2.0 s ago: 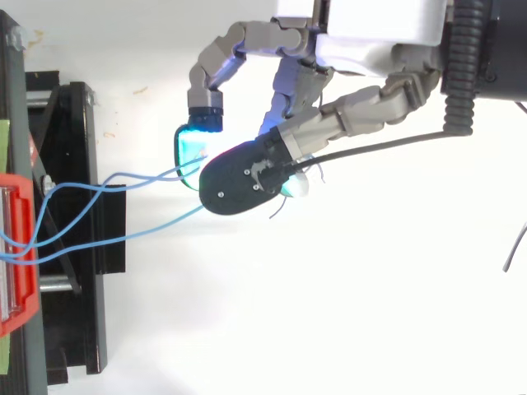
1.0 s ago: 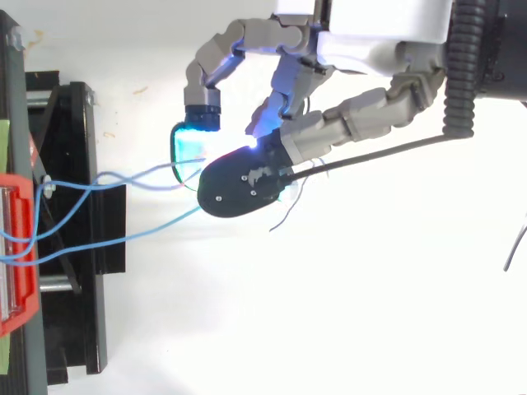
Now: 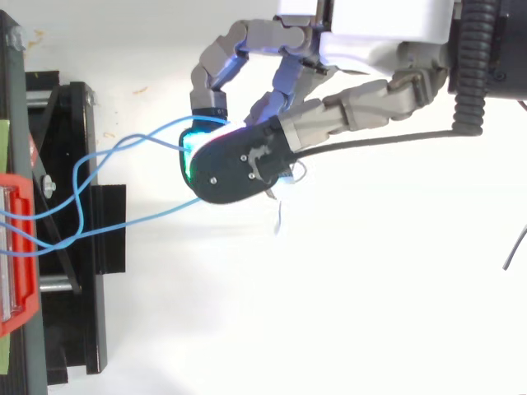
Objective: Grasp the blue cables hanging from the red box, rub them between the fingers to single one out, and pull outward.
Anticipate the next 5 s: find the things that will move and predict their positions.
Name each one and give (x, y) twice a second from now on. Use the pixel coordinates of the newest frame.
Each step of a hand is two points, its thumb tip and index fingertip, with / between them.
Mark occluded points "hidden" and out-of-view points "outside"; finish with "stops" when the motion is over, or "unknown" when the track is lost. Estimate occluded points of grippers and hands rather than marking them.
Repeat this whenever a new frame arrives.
blue cable: (142, 138) (148, 149) (134, 159) (122, 168) (124, 177) (128, 178) (121, 143) (124, 134) (119, 138) (111, 145) (117, 150)
blue cable: (138, 137) (142, 150) (134, 158) (125, 166) (125, 177) (125, 181) (137, 191) (139, 165) (135, 173) (119, 193) (122, 238)
blue cable: (144, 220) (147, 208) (139, 201) (132, 197) (133, 209) (132, 235) (138, 227) (138, 216) (134, 208) (111, 208) (84, 262)
robot hand: (194, 181)/(204, 191) (200, 171)/(214, 189) (188, 173)/(198, 190) (173, 174)/(181, 190) (185, 199)/(184, 196) (192, 216)/(176, 189) (205, 216)/(177, 180) (194, 198)/(178, 175) (209, 208)/(181, 176) (221, 216)/(184, 177) (211, 205)/(192, 178)

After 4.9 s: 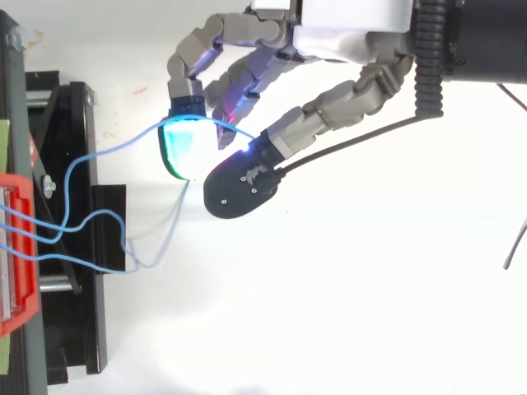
blue cable: (115, 149) (124, 155) (139, 161) (154, 167) (158, 168) (175, 180) (161, 182) (147, 164) (155, 166) (147, 150) (134, 127)
blue cable: (124, 239) (117, 237) (119, 240) (121, 242) (114, 240) (114, 244) (117, 251) (110, 241) stops
robot hand: (209, 204)/(189, 177) (217, 209)/(202, 183) (231, 210)/(220, 188) (245, 211)/(237, 193) (249, 205)/(245, 192) (268, 215)/(267, 209) (252, 212)/(251, 210) (241, 202)/(238, 200) (247, 185)/(248, 184) (240, 162)/(239, 158) (228, 129)/(226, 118)

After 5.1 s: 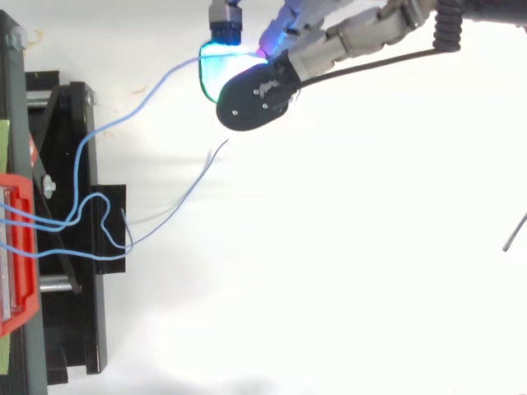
blue cable: (128, 117) (114, 103) (106, 95) (104, 92) (106, 94) (111, 99) (112, 97) (113, 107) (117, 112) (114, 102) (122, 109)
blue cable: (113, 243) (112, 240) (112, 240) (112, 240) (112, 241) (113, 242) (112, 241) (113, 243) (111, 236) (113, 243) (110, 230)
robot hand: (221, 115)/(220, 100) (193, 99)/(196, 82) (169, 78)/(182, 69) (165, 73)/(180, 68) (165, 72)/(186, 79) (166, 69)/(195, 95) (180, 95)/(196, 96) (166, 72)/(198, 99) (196, 125)/(189, 99) (174, 91)/(189, 100) (198, 130)/(196, 114)

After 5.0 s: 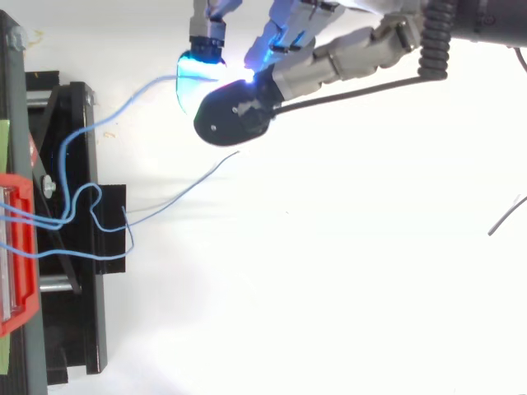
blue cable: (122, 109) (124, 120) (122, 116) (124, 125) (127, 133) (130, 141) (133, 147) (137, 166) (133, 213) (112, 220) (89, 215)
blue cable: (110, 230) (113, 245) (111, 238) (111, 239) (112, 239) (112, 240) (112, 240) (112, 242) (110, 245) (102, 236) (94, 225)
robot hand: (198, 130)/(196, 114) (179, 120)/(193, 128) (184, 138)/(191, 137) (182, 141)/(192, 141) (179, 143)/(192, 146) (181, 154)/(196, 156) (185, 170)/(201, 170) (194, 200)/(211, 197) (202, 255)/(213, 255) (177, 262)/(176, 270) (162, 259)/(150, 271)

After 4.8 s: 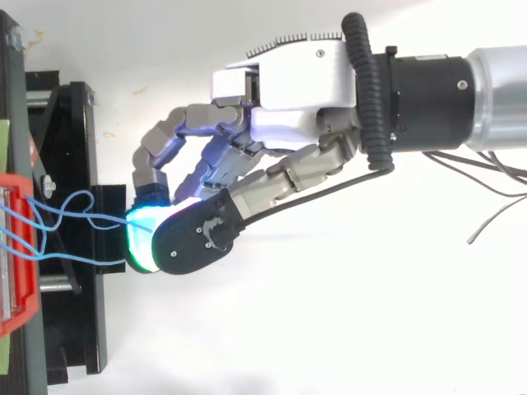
blue cable: (95, 216) (79, 213) (77, 209) (93, 204) (98, 205) stops
blue cable: (94, 225) (94, 225) (96, 228) (100, 236) stops
robot hand: (157, 257)/(149, 269) (170, 263)/(151, 273) (186, 265)/(162, 274) (208, 259)/(188, 268) (214, 258)/(197, 266) stops

